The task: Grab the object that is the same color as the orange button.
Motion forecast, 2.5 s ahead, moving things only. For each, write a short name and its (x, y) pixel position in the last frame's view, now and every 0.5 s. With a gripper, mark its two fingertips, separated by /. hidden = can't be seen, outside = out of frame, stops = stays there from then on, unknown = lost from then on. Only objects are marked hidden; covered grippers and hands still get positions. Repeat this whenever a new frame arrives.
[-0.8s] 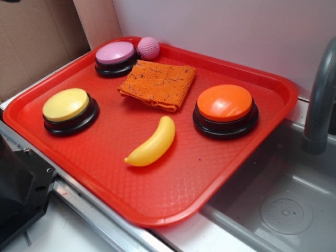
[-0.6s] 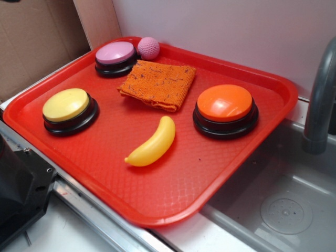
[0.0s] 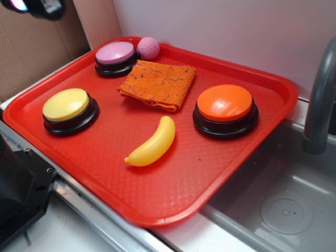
robot's right gripper: (30, 13)/(56, 17) (83, 37)/(114, 38) (110, 64)/(144, 67) (125, 83)/(157, 87) (132, 90)/(155, 92) (135, 83)/(146, 84)

